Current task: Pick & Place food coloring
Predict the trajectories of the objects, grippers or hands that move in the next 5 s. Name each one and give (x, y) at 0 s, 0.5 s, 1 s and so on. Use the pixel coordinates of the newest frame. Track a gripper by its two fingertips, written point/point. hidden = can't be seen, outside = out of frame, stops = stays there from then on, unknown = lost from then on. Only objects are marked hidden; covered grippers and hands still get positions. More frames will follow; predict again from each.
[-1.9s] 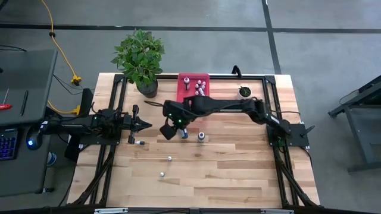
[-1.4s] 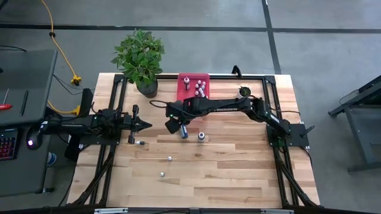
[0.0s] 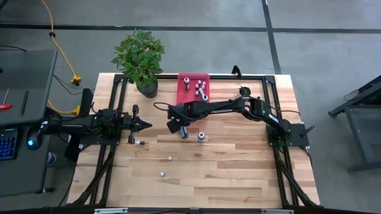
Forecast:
large blue food coloring bottle: (183, 132) (183, 132) (183, 132) (183, 132) (183, 131) (184, 131) (183, 132) (183, 133) (182, 132) (181, 123) hidden
robot's right gripper: (177, 125)/(185, 121) (177, 125)/(185, 121) (175, 125)/(183, 122) (176, 126)/(184, 123) (178, 125)/(182, 123) (178, 126)/(182, 124) (177, 126)/(180, 124) (177, 127)/(180, 125) (176, 126)/(179, 125) (172, 117)/(176, 115) (176, 101)/(180, 99)

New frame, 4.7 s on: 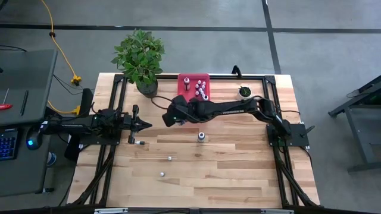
large blue food coloring bottle: (180, 120) hidden (185, 93) (189, 86) (187, 84) (185, 82) (185, 82) (187, 85) (194, 91) (200, 97) (203, 99)
robot's right gripper: (173, 110)/(176, 108) (179, 94)/(183, 93) (183, 91)/(187, 90) (187, 84)/(191, 83) (185, 82)/(189, 82) (182, 82)/(186, 82) (181, 85)/(184, 84) (183, 83)/(187, 82) (184, 92)/(188, 90) (196, 95)/(200, 94) (201, 97)/(205, 97)

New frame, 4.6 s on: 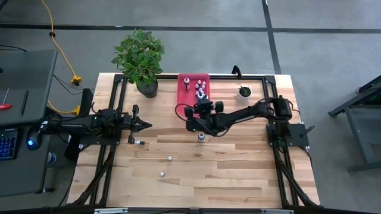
large blue food coloring bottle: (201, 99) (204, 99) (204, 100) (204, 102) hidden hidden hidden hidden hidden (204, 108) (204, 108)
robot's right gripper: (198, 96)/(202, 95) (201, 97)/(205, 97) (203, 98)/(207, 98) (201, 99)/(205, 98) (200, 99)/(207, 98) (200, 100)/(208, 98) (203, 94)/(211, 91) (205, 93)/(213, 89) (209, 120)/(213, 112) (209, 138)/(211, 130) (205, 139)/(206, 130)

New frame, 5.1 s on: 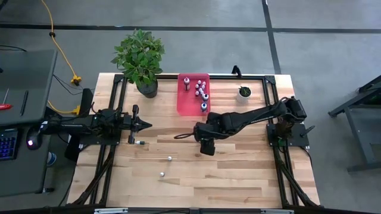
robot's right gripper: (203, 140)/(205, 130) (198, 138)/(204, 131) (197, 137)/(204, 131) (199, 138)/(206, 132) (201, 137)/(204, 133) (201, 135)/(204, 132) (193, 124)/(196, 121) (187, 109)/(190, 106) (183, 92)/(186, 90) (184, 88)/(188, 86) (187, 92)/(190, 90)

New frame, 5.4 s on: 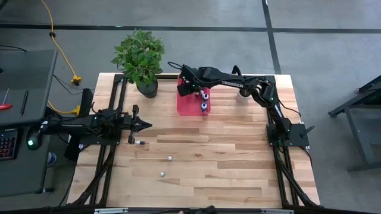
robot's right gripper: (190, 90)/(193, 89) (194, 86)/(197, 85) (193, 86)/(197, 85) (191, 85)/(196, 84) (191, 76)/(196, 73) (184, 100)/(188, 94) (179, 143)/(178, 136) (171, 158)/(171, 152) (170, 162)/(171, 154) stops

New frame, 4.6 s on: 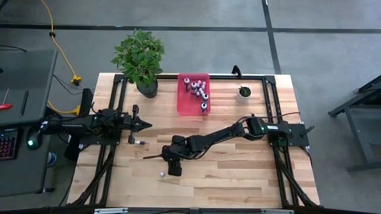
robot's right gripper: (169, 163)/(170, 154) (169, 162)/(170, 156) (169, 162)/(169, 157) (169, 160)/(169, 158) (163, 152)/(164, 150) (175, 131)/(176, 129) (188, 101)/(189, 100) (188, 97)/(190, 96) (187, 94)/(189, 93) (187, 95)/(189, 94) (186, 91)/(188, 90)

